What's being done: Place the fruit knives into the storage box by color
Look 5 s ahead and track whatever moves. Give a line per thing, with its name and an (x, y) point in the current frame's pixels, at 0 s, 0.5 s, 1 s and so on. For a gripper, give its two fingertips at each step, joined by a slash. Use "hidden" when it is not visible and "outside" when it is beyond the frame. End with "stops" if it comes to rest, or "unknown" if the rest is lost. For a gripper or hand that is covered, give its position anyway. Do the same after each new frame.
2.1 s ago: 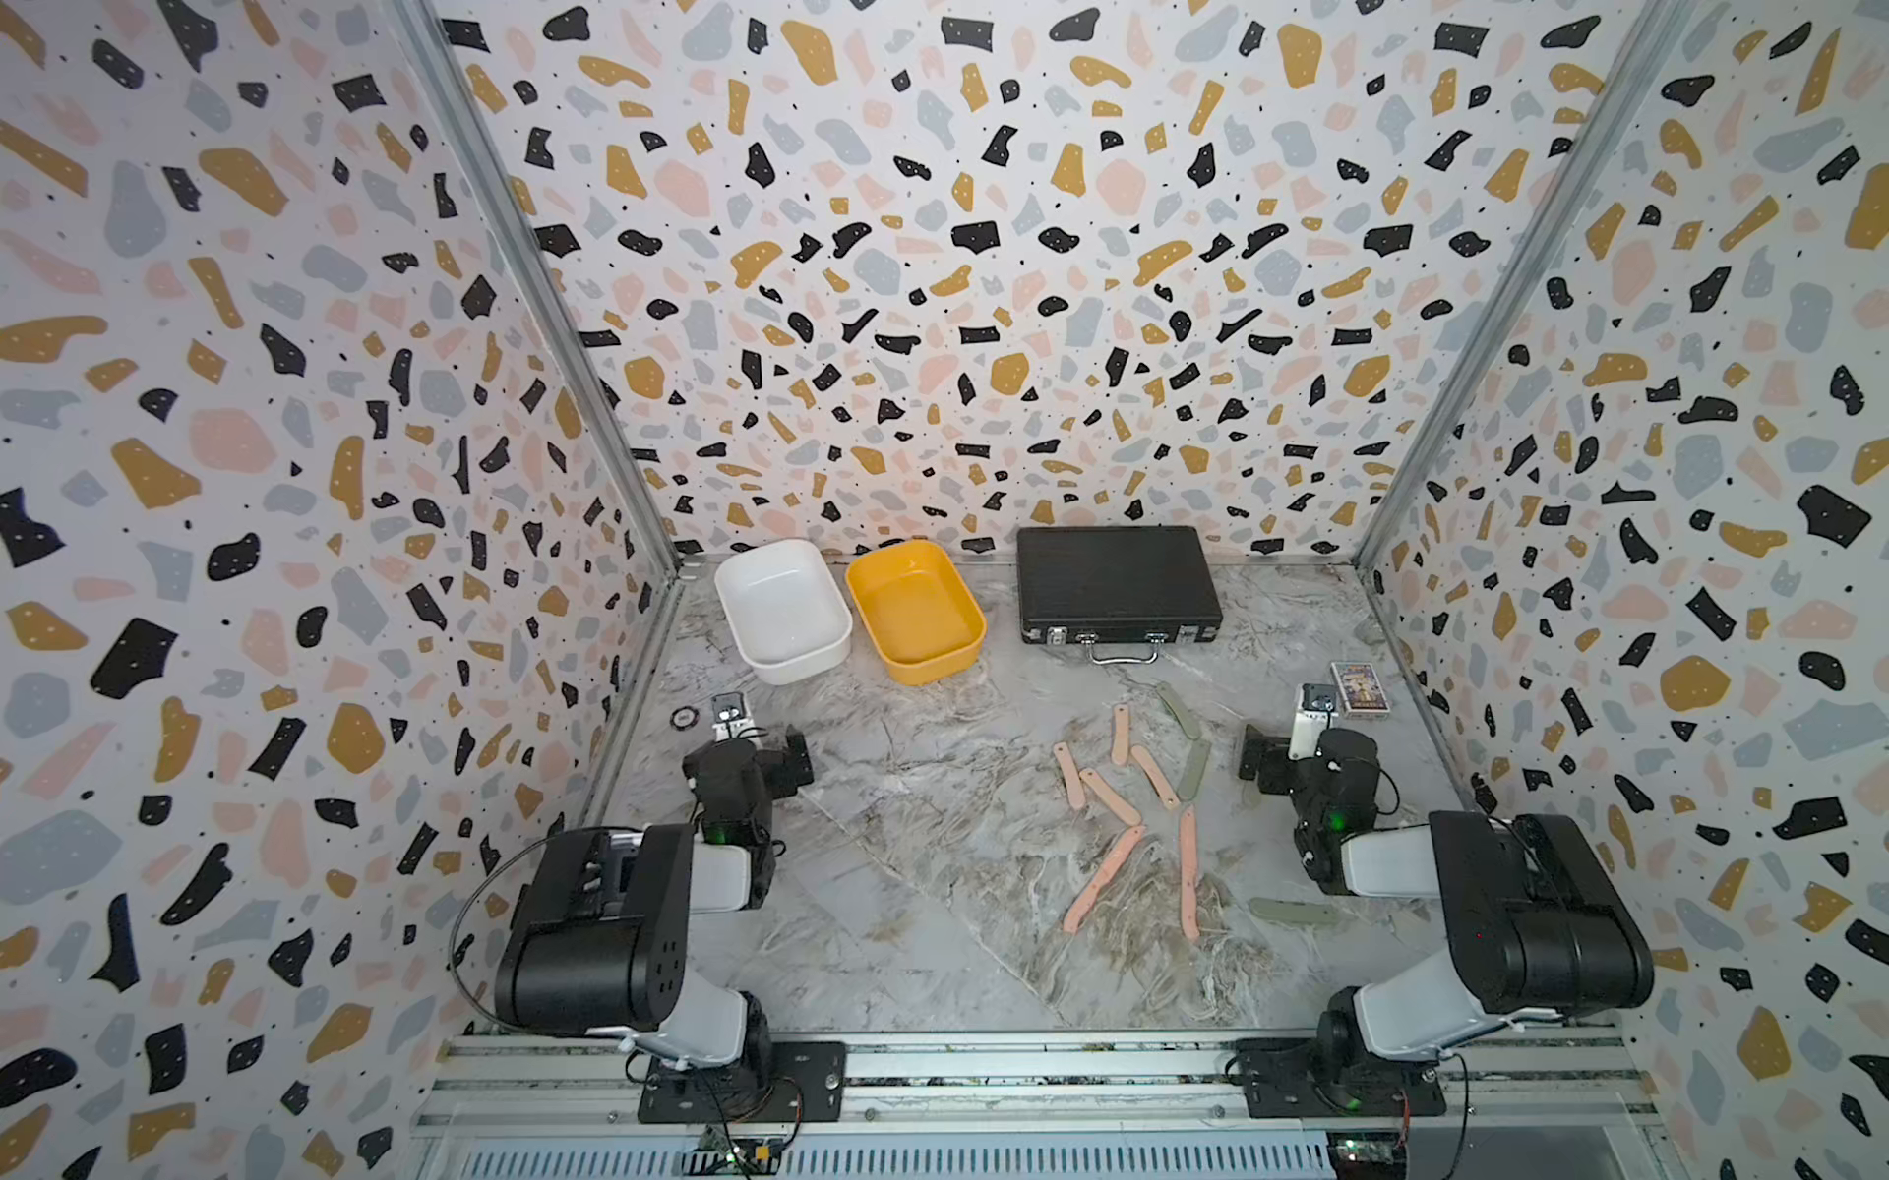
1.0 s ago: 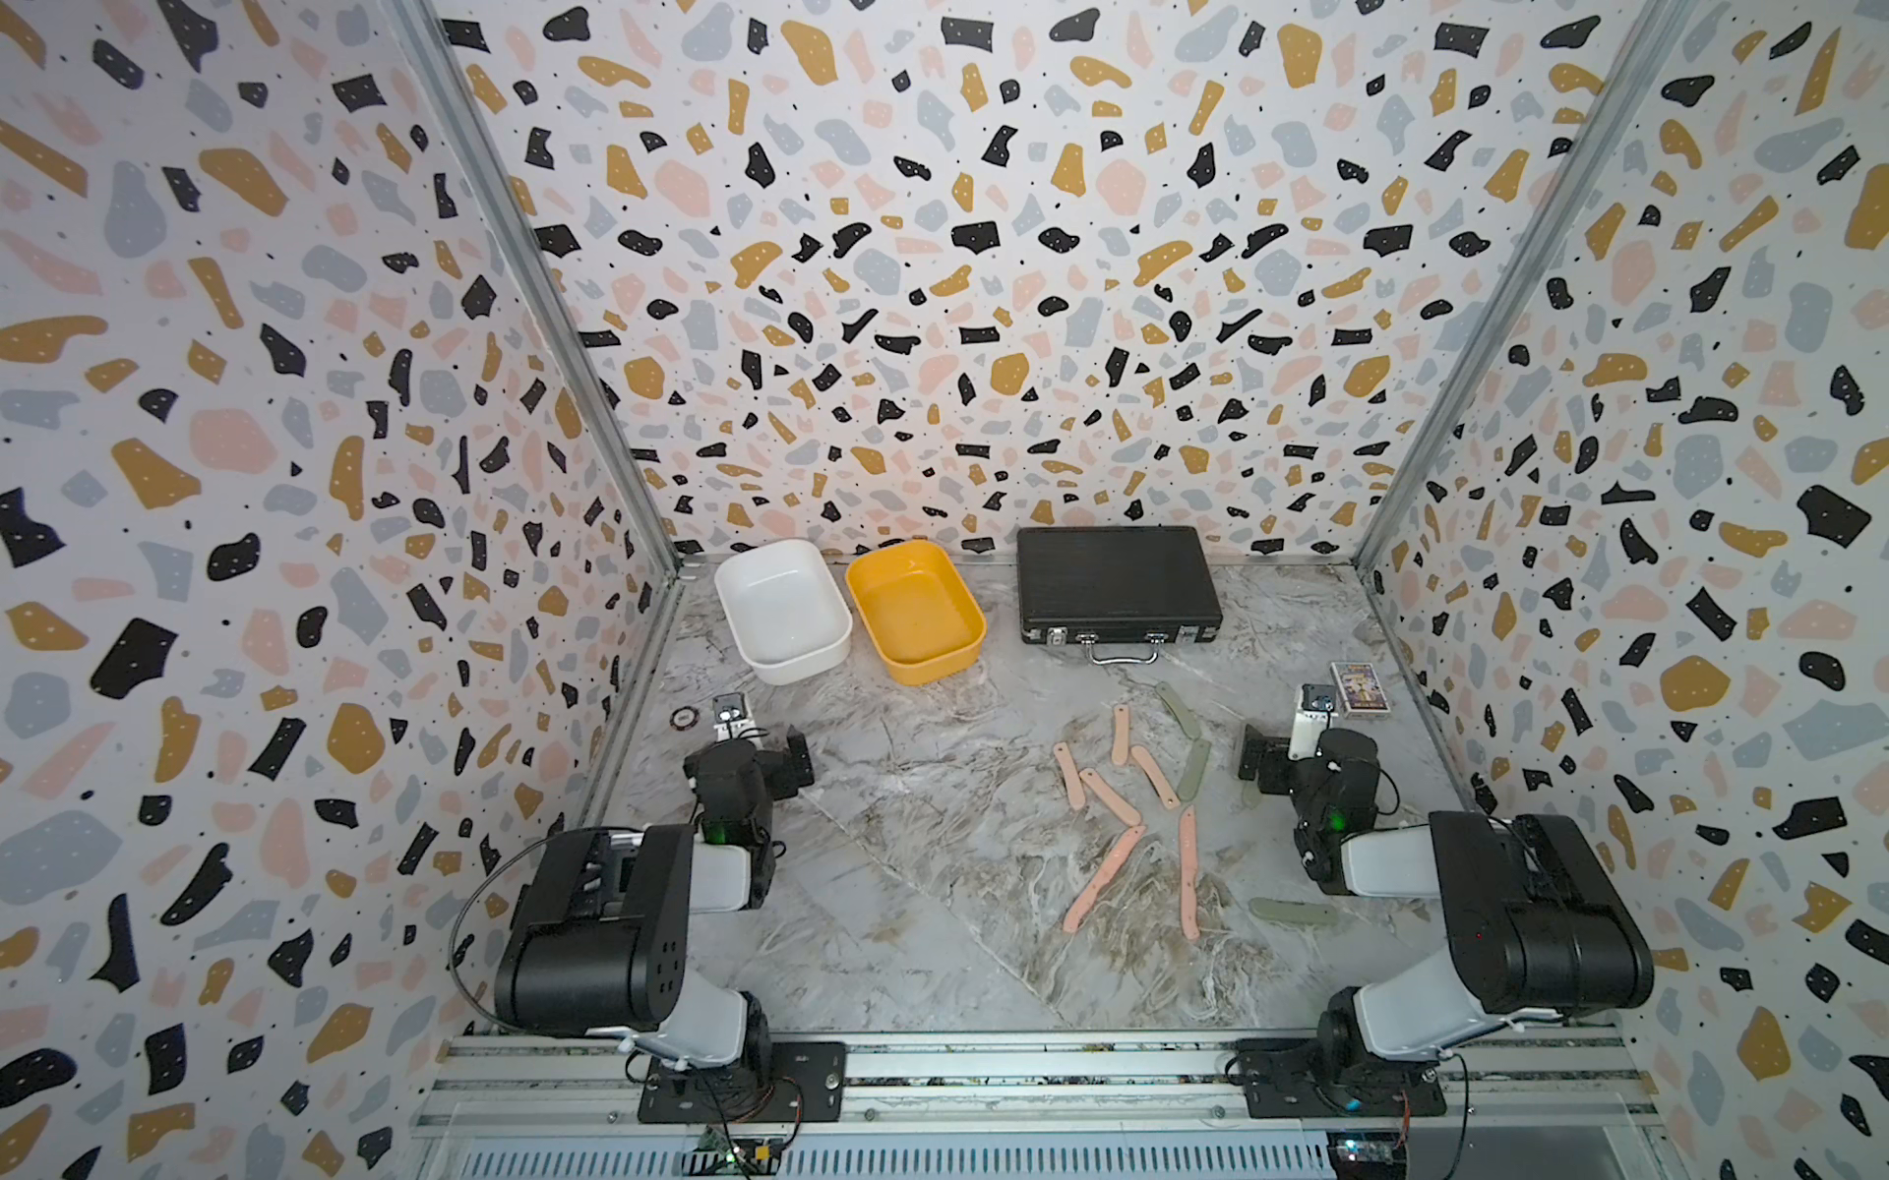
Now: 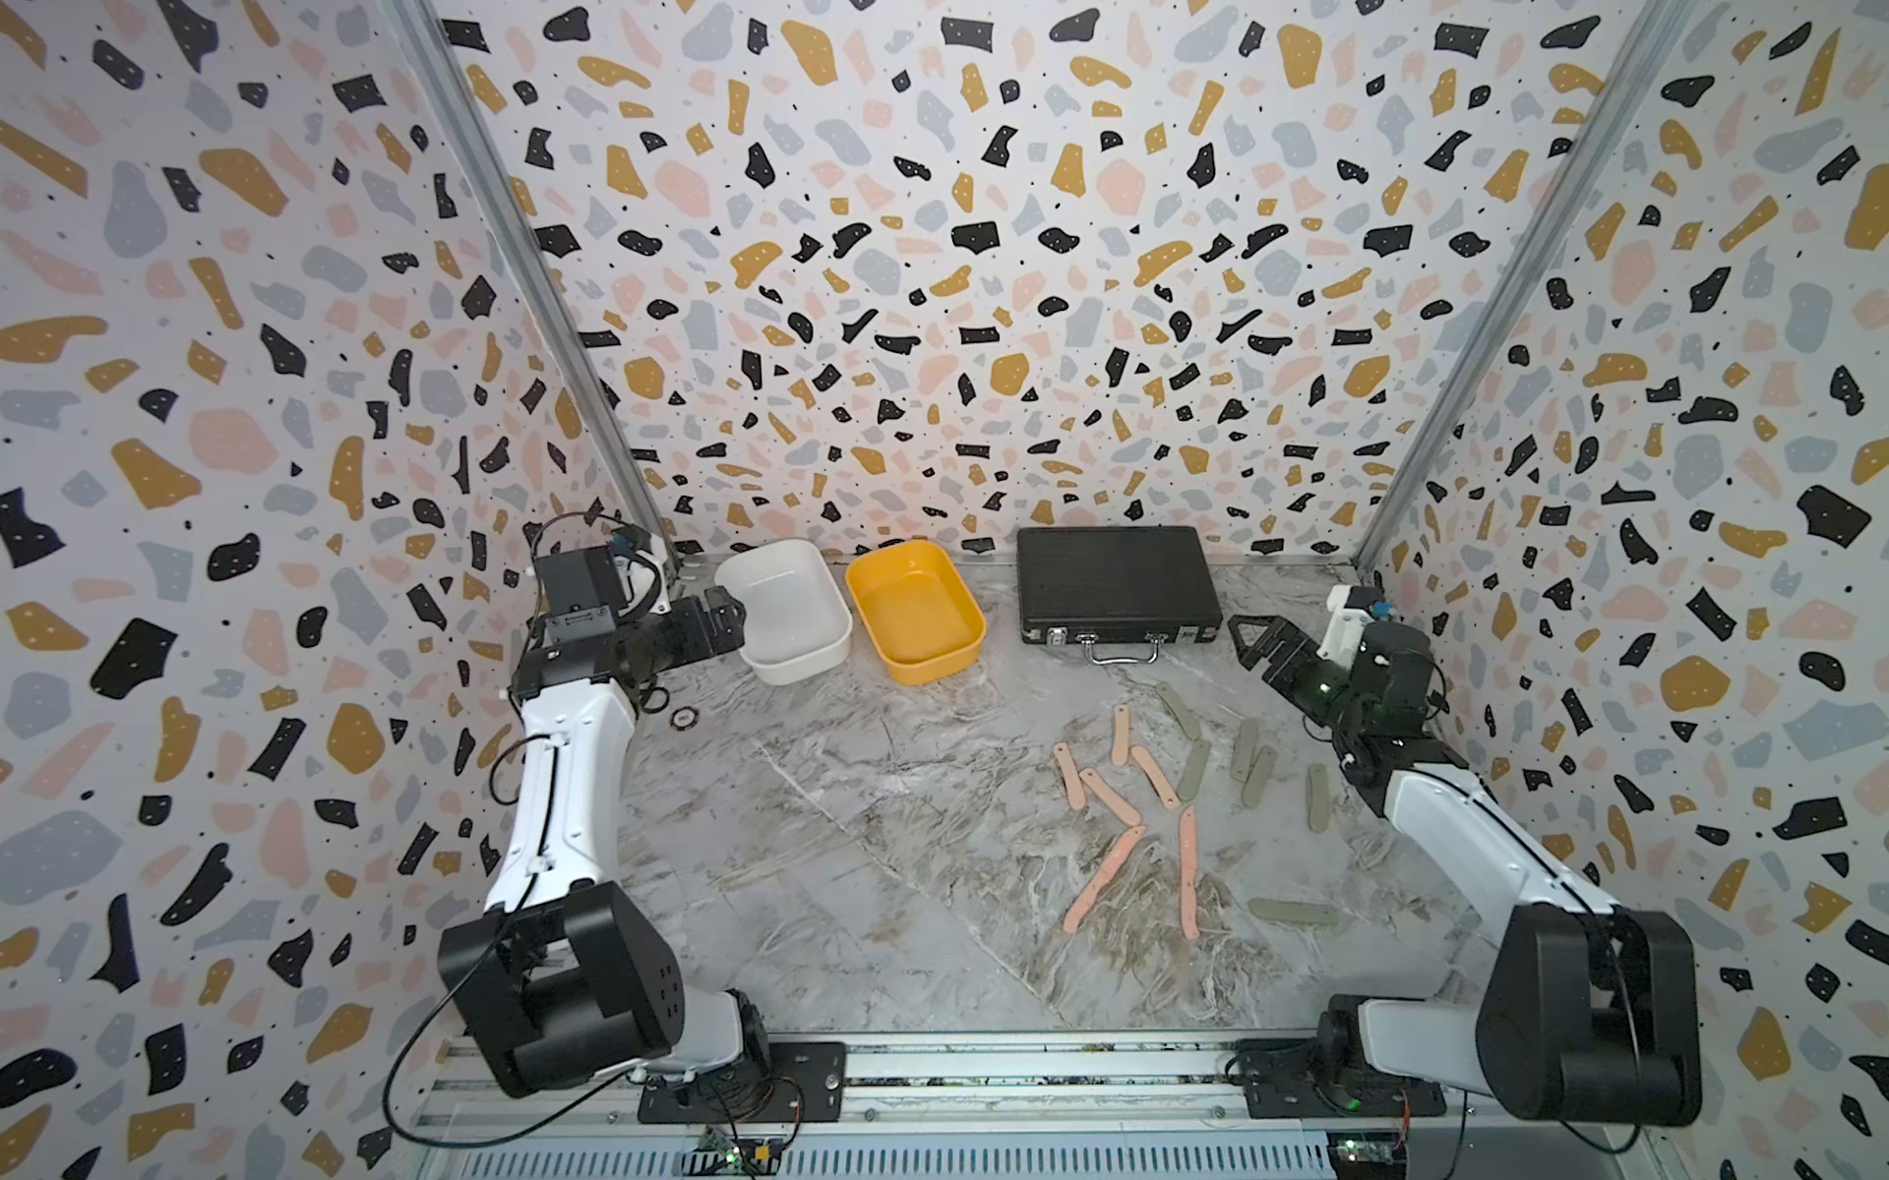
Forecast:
white storage box: (782, 608) (782, 608) (782, 608) (782, 608) (782, 610) (783, 629) (789, 678) (798, 717) (803, 735) stops
yellow storage box: (915, 608) (915, 608) (915, 608) (915, 608) (915, 609) (916, 622) (925, 667) (931, 711) (936, 732) stops
left gripper: (735, 596)/(744, 640) (761, 557)/(778, 590) (839, 555)/(851, 591) (868, 578)/(876, 616) (892, 597)/(895, 636) (895, 633)/(898, 671) (903, 685)/(906, 727) (900, 732)/(907, 776) (894, 738)/(901, 778) (854, 655)/(854, 669) (884, 711)/(884, 723)
right gripper: (1234, 619)/(1243, 664) (1213, 601)/(1201, 639) (1172, 637)/(1160, 675) (1175, 652)/(1160, 688) (1175, 655)/(1163, 693) (1174, 658)/(1162, 694) (1165, 659)/(1153, 698) (1137, 668)/(1126, 707) (1096, 661)/(1090, 700) (1055, 662)/(1050, 704) (1005, 674)/(1005, 718)

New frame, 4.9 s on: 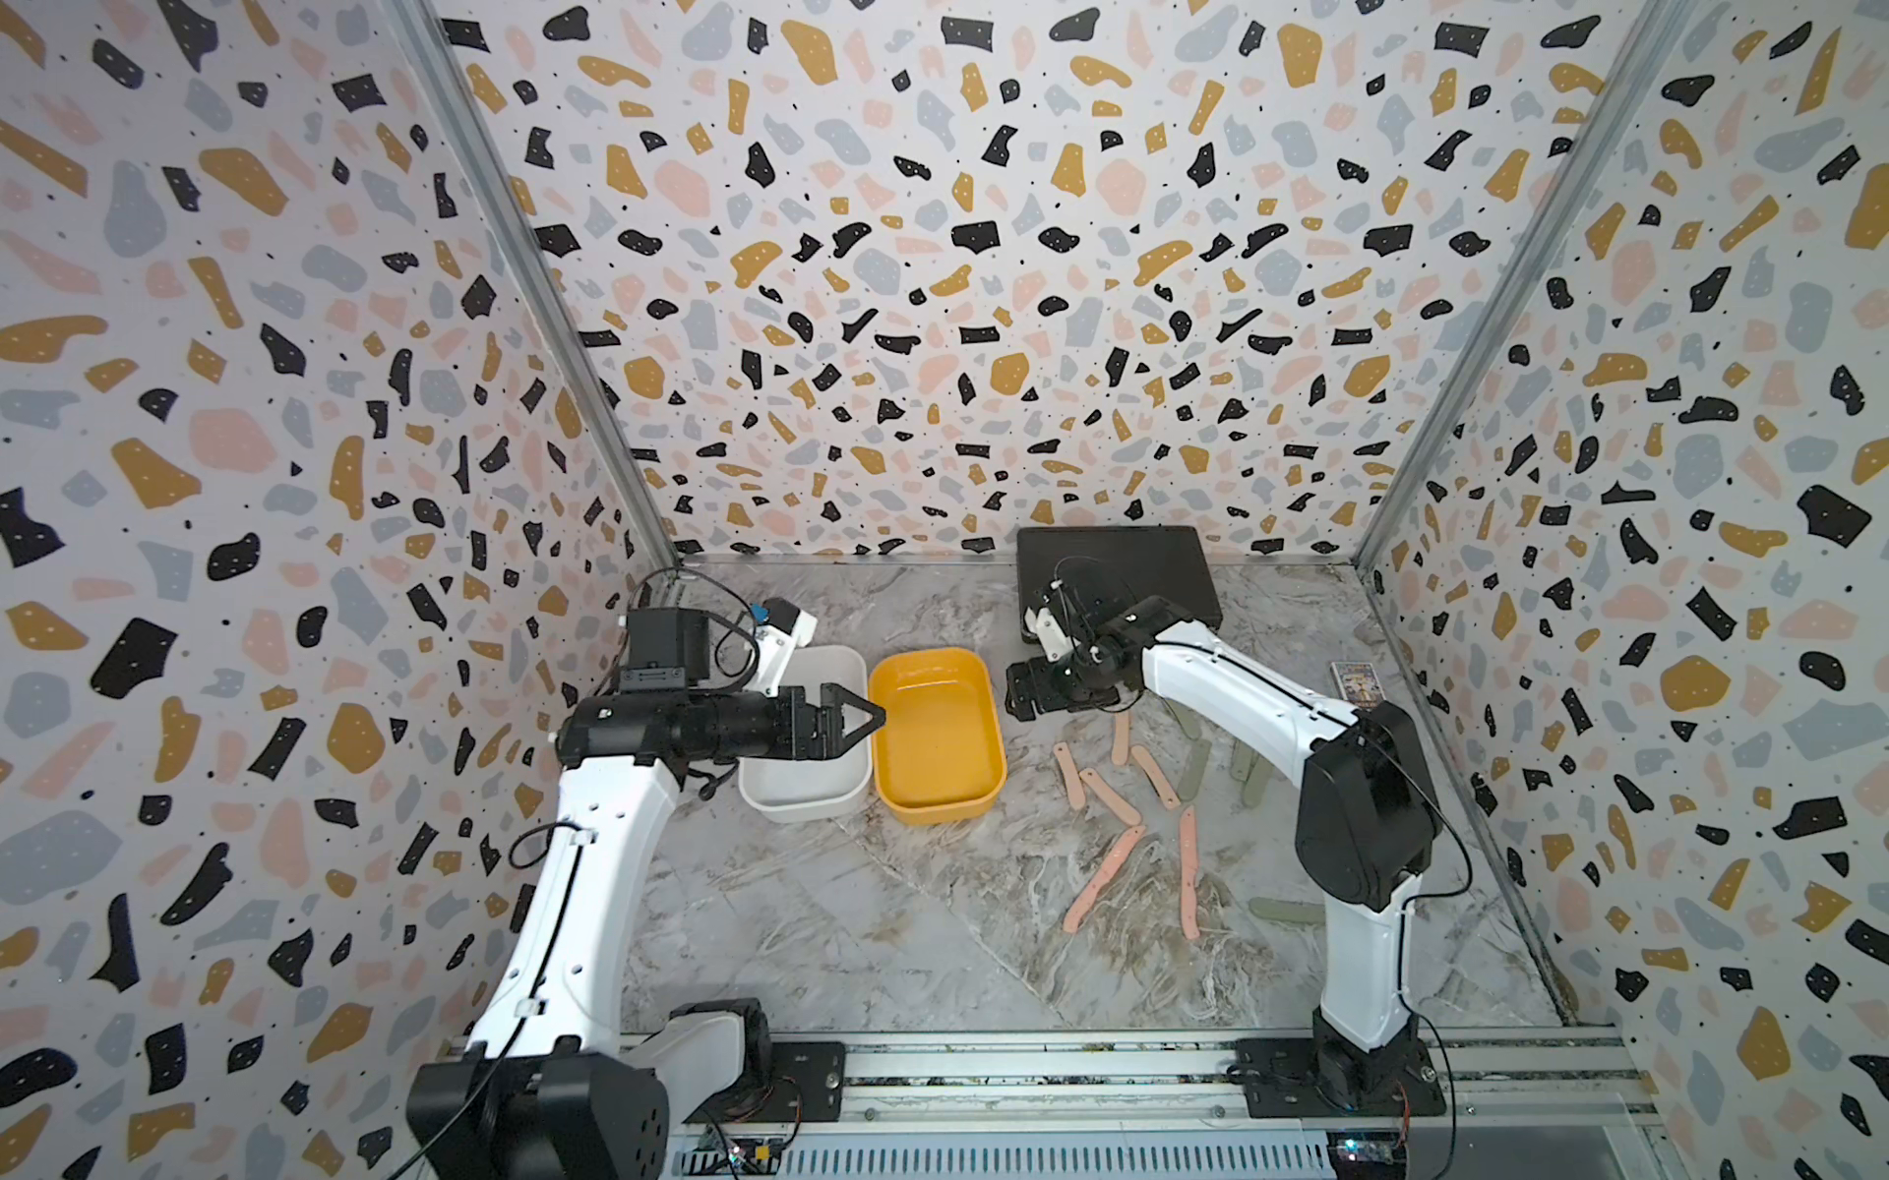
yellow storage box: (936, 732) (936, 732) (936, 732) (936, 732) (936, 732) (942, 736) (958, 745) (967, 765) (975, 782) stops
right gripper: (1009, 670)/(1009, 714) (993, 684)/(995, 727) (982, 691)/(988, 733) (975, 697)/(983, 738) (979, 704)/(988, 745) (991, 726)/(999, 767) (1010, 745)/(1019, 786) (1011, 780)/(1022, 823) (1016, 803)/(1028, 847) (1037, 775)/(1047, 821) (1057, 762)/(1066, 810)

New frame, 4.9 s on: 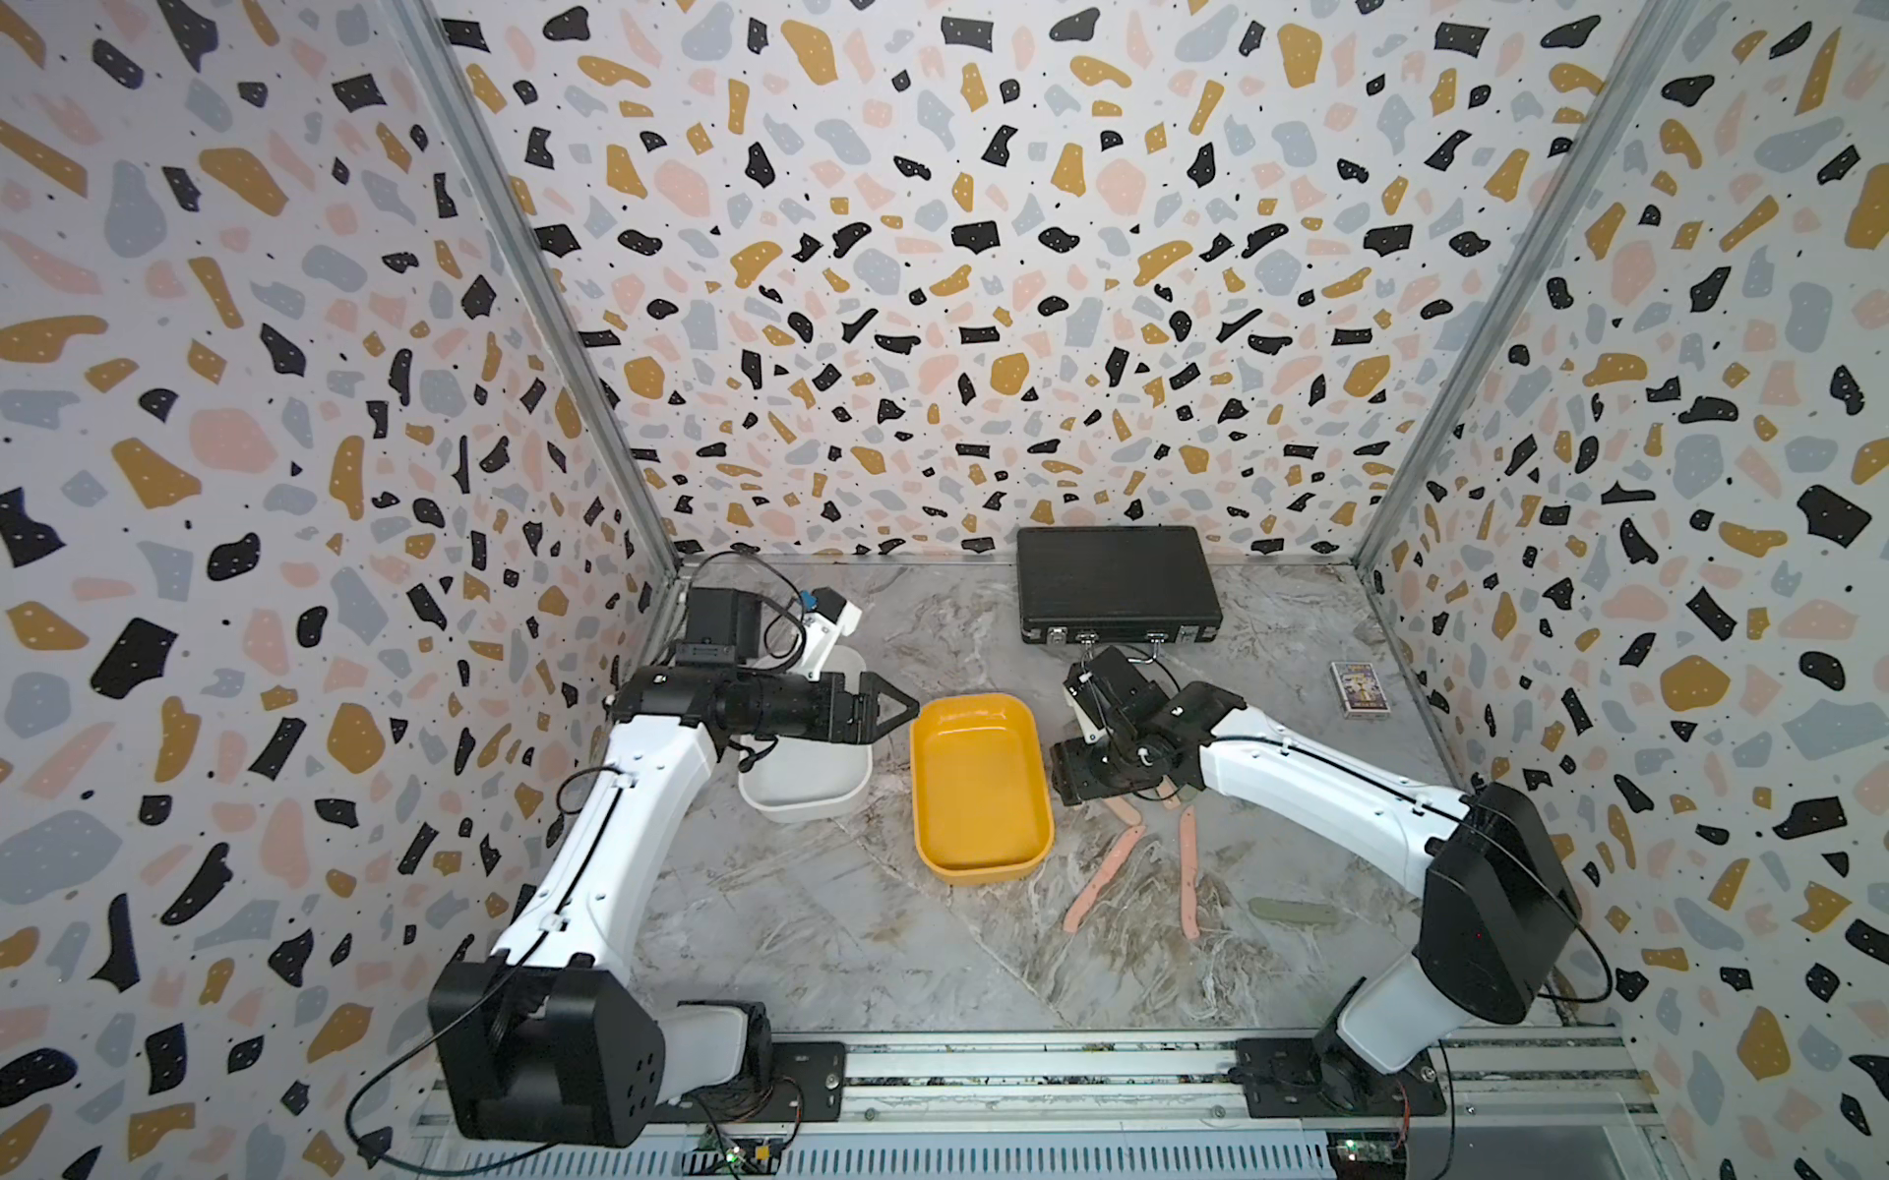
left gripper: (918, 702)/(918, 714) (921, 714)/(921, 725) (925, 723)/(925, 735) (929, 725)/(929, 737) (930, 726)/(930, 737) (930, 727)/(930, 739) (929, 735)/(929, 747) (930, 753)/(930, 765) (948, 771)/(946, 782) (964, 785)/(961, 796) (963, 789)/(960, 801)
right gripper: (1054, 752)/(1063, 799) (1068, 801)/(1077, 850) (1079, 845)/(1088, 894) (1070, 866)/(1082, 909) (1073, 879)/(1085, 919) (1081, 890)/(1093, 929) (1094, 900)/(1106, 939) (1093, 903)/(1105, 940) (1097, 903)/(1111, 936) (1099, 903)/(1116, 931) (1093, 881)/(1111, 908)

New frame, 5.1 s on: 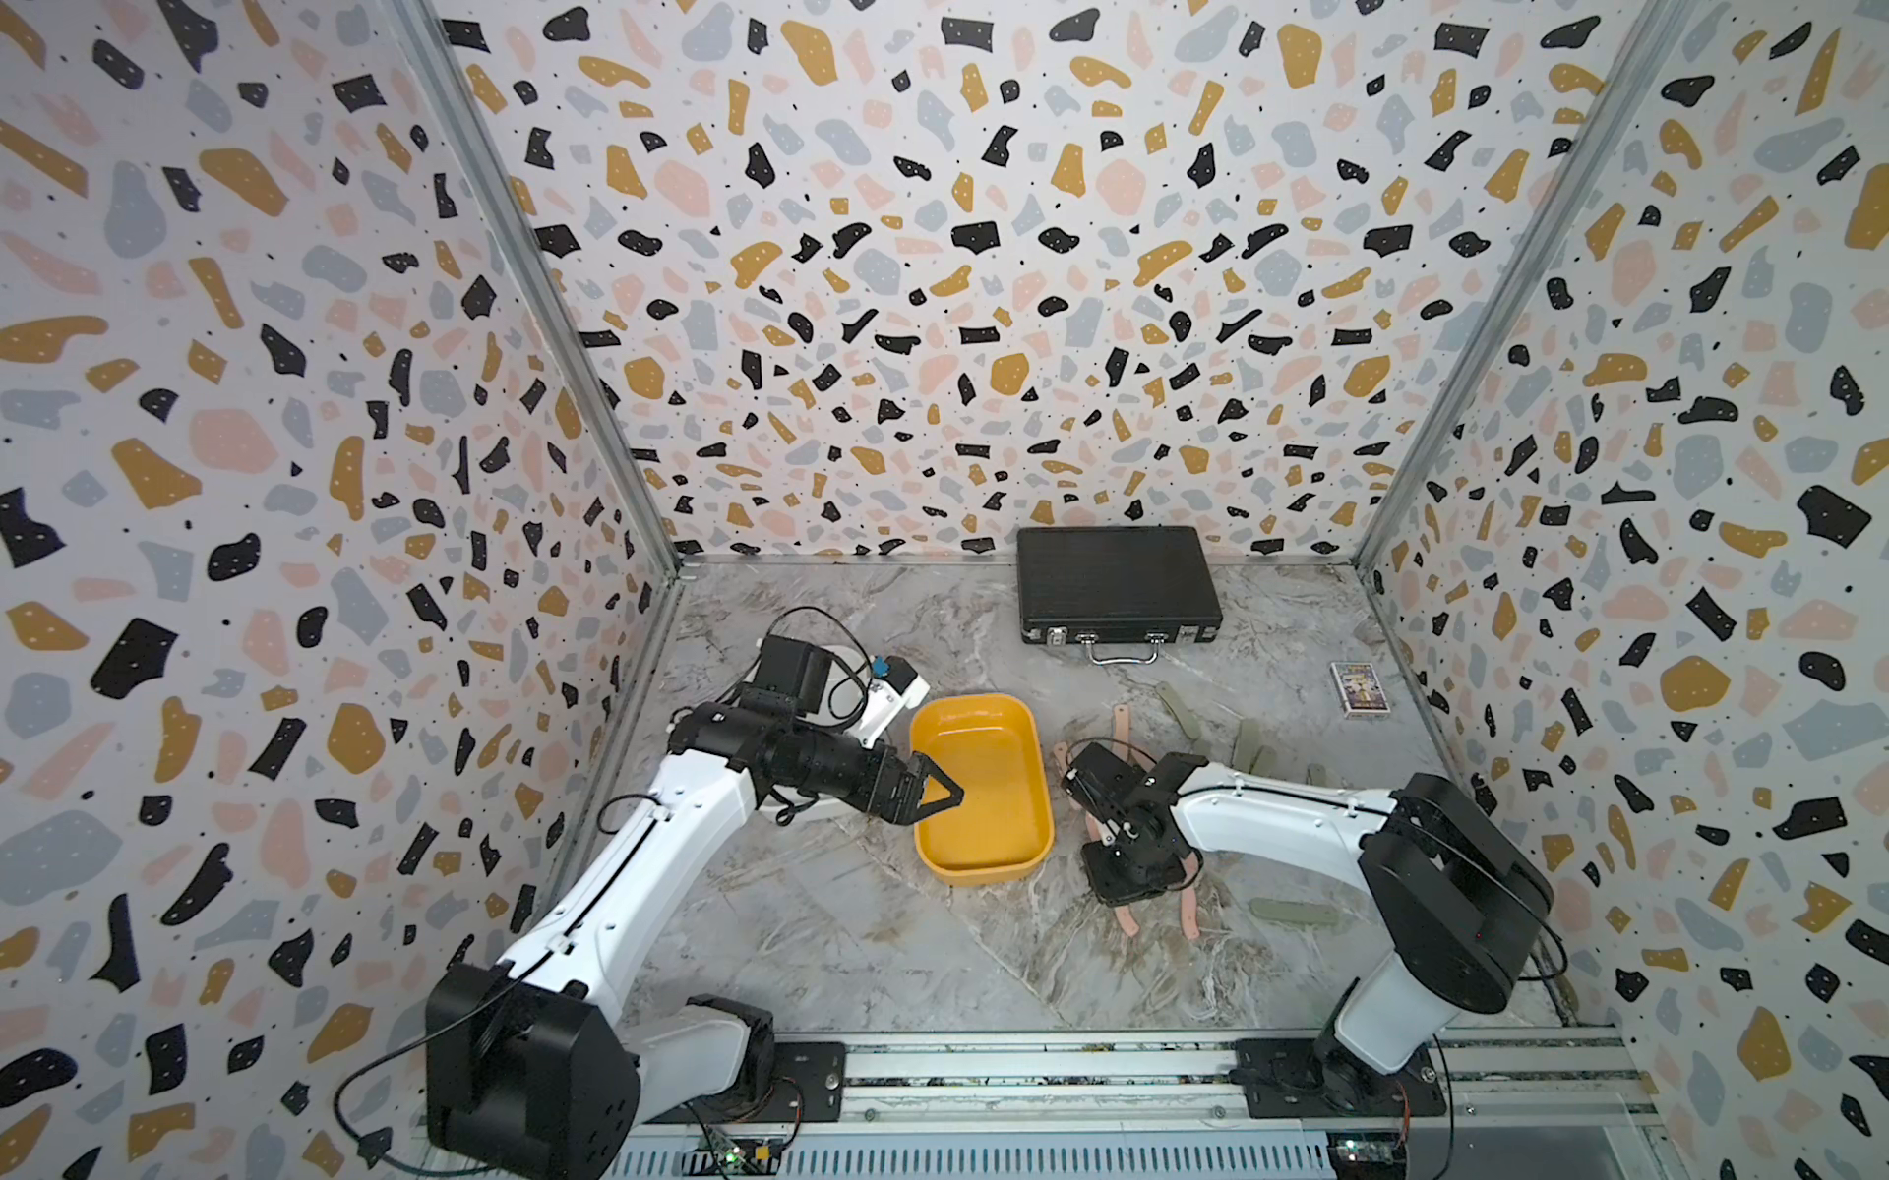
long pink fruit knife: (1110, 879) (1110, 870) (1112, 870) (1113, 870) (1115, 874) (1113, 864) (1086, 808) (1021, 758) (984, 773) (968, 782) (958, 790)
left gripper: (962, 791)/(959, 802) (962, 791)/(959, 802) (962, 791)/(959, 802) (962, 791)/(959, 802) (962, 791)/(959, 802) (962, 791)/(959, 802) (953, 785)/(950, 796) (933, 770)/(933, 782) stops
right gripper: (1092, 876)/(1110, 903) (1092, 870)/(1110, 897) (1095, 878)/(1115, 904) (1095, 879)/(1116, 906) (1097, 881)/(1118, 906) (1095, 873)/(1116, 897) (1074, 820)/(1092, 844) (1006, 767)/(1024, 791) (974, 787)/(992, 810) (960, 790)/(977, 815) (949, 788)/(967, 817)

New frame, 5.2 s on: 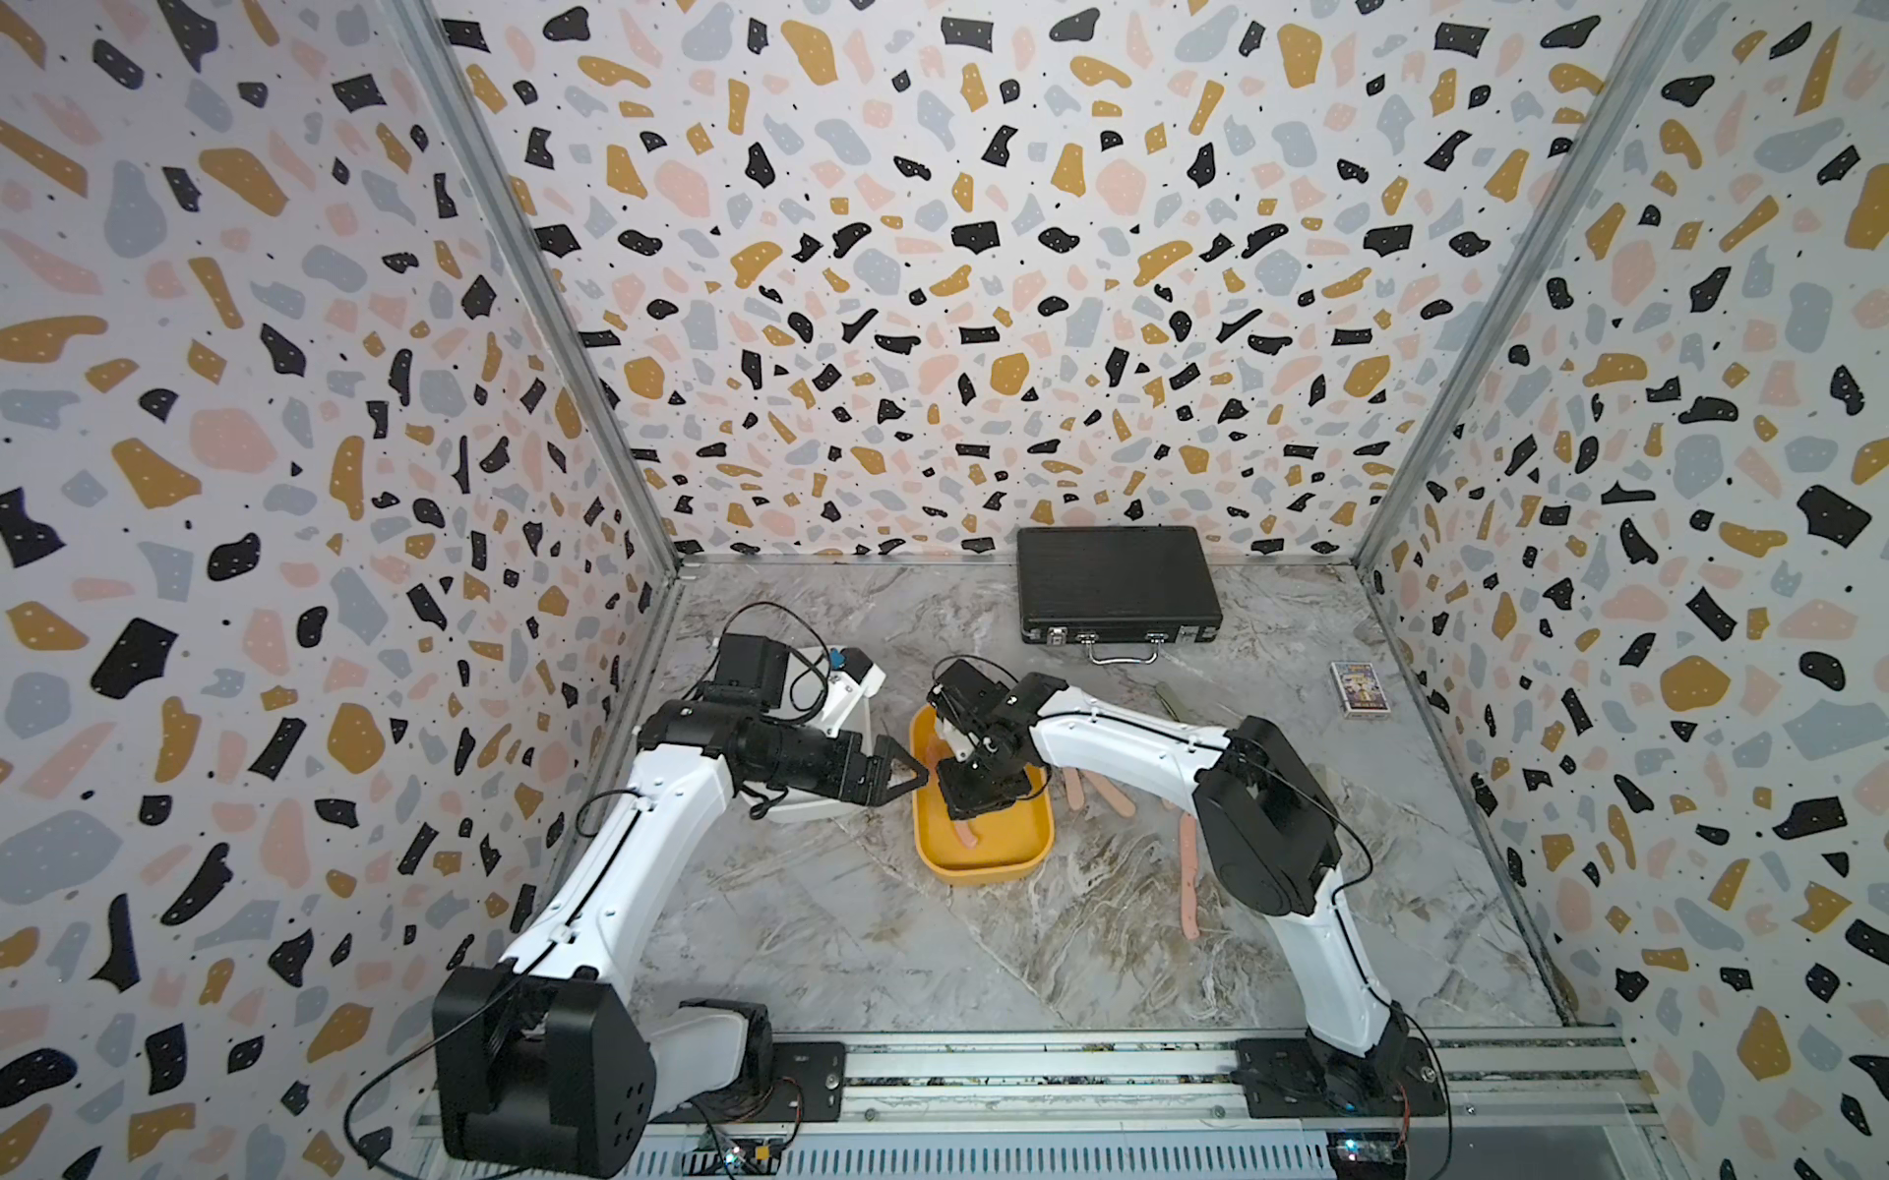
long pink fruit knife: (1186, 876) (1186, 876) (1186, 876) (1186, 876) (1186, 878) (1183, 878) (1174, 877) (1163, 870) (1151, 861) stops
left gripper: (927, 770)/(927, 782) (944, 769)/(943, 780) (962, 767)/(959, 779) (967, 775)/(964, 787) (967, 782)/(964, 794) stops
right gripper: (944, 788)/(962, 817) (1003, 796)/(1020, 833) (1062, 804)/(1078, 849) (1127, 839)/(1140, 886) (1156, 867)/(1169, 912) (1156, 877)/(1170, 917) (1152, 871)/(1167, 907) (1142, 866)/(1158, 899) stops

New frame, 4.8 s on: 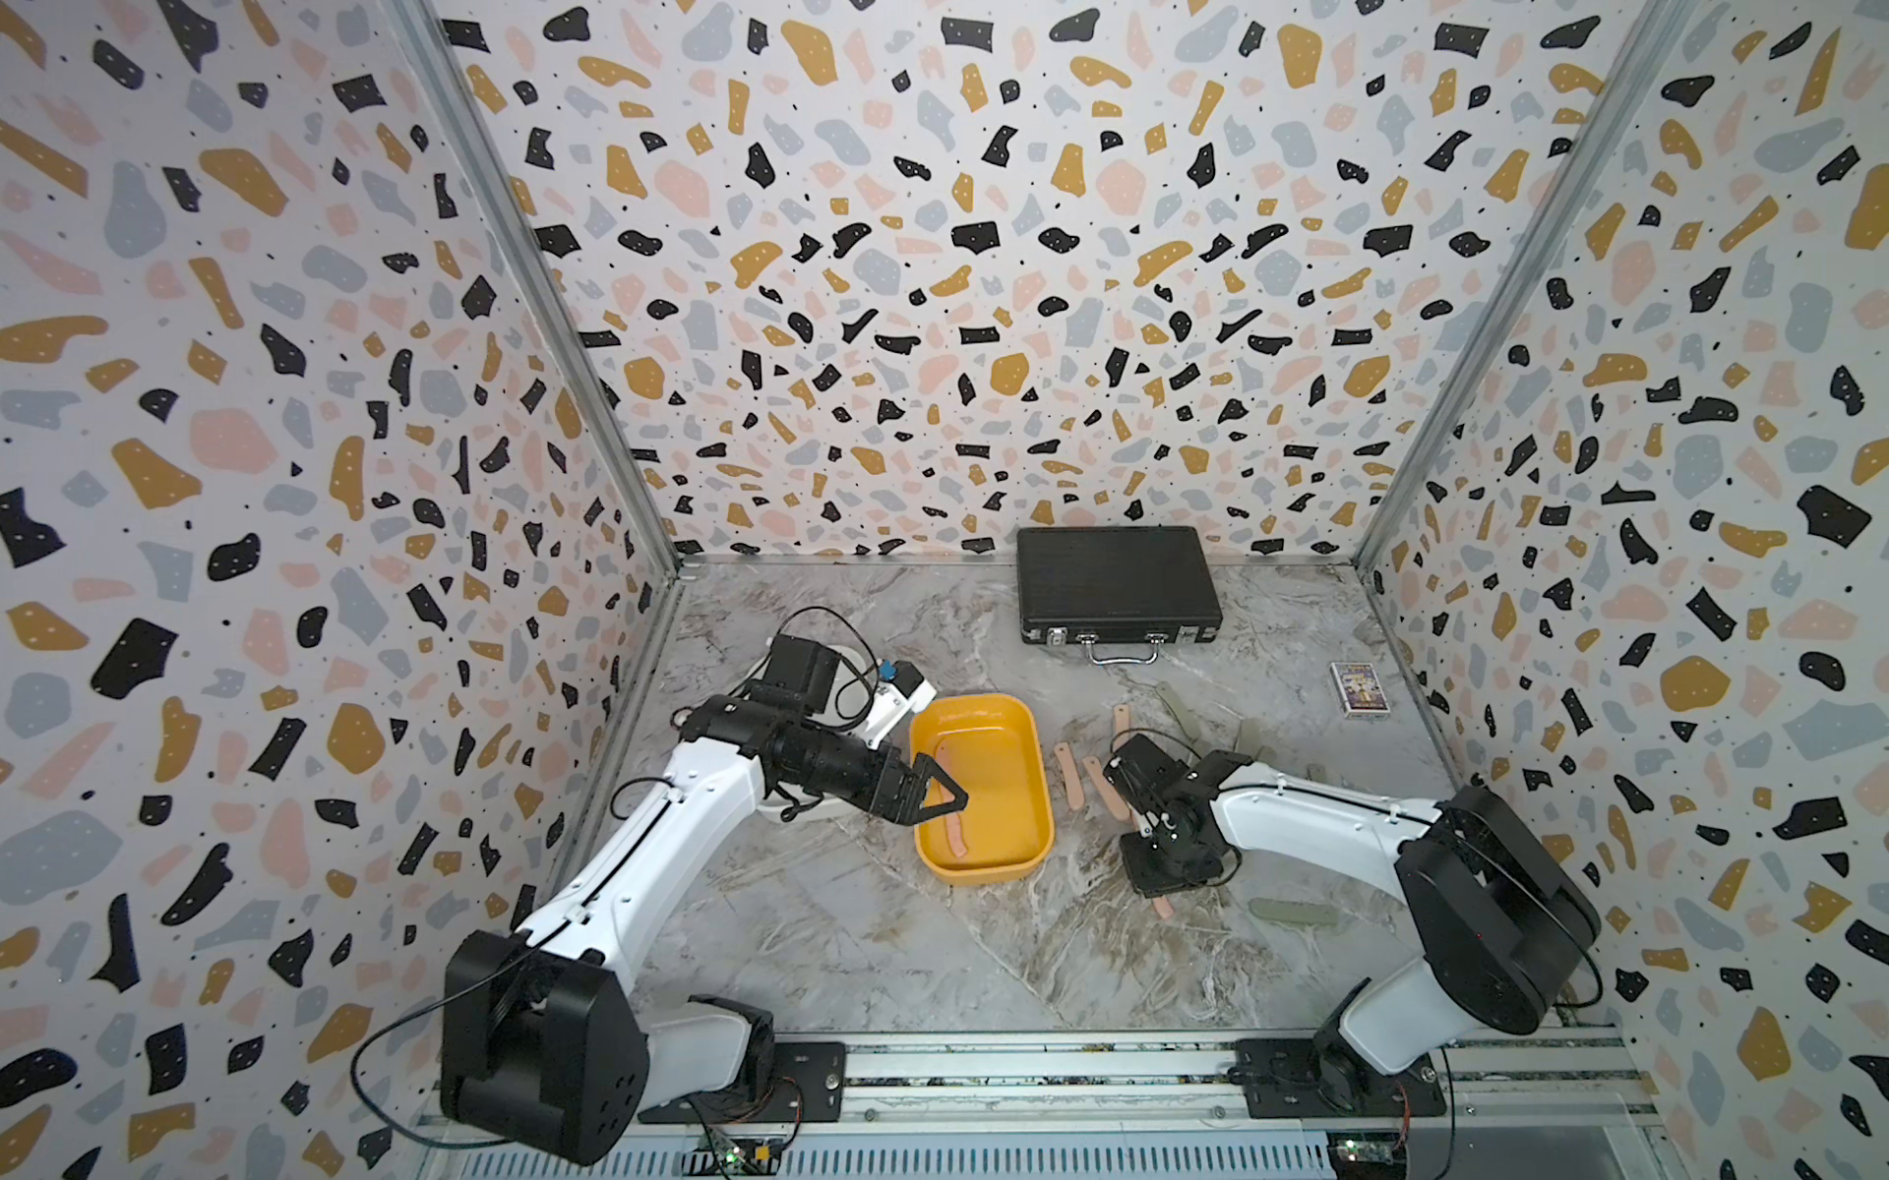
long pink fruit knife: (1148, 861) (1148, 861) (1148, 841) (1086, 764) (989, 752) (980, 765) (971, 778) (962, 791) stops
left gripper: (968, 796)/(962, 808) (968, 796)/(962, 808) (959, 788)/(956, 799) (930, 761)/(930, 773) (918, 755)/(918, 767) (917, 750)/(917, 762) (916, 745)/(916, 757) (915, 740)/(915, 752) (931, 744)/(930, 756) stops
right gripper: (1130, 867)/(1148, 894) (1130, 867)/(1148, 894) (1136, 850)/(1154, 876) (1074, 779)/(1092, 805) (983, 761)/(1001, 788) (985, 749)/(1002, 783) (987, 737)/(1002, 778) (989, 726)/(1003, 773) (1031, 736)/(1044, 779) (1064, 744)/(1075, 785) (1056, 745)/(1065, 785)

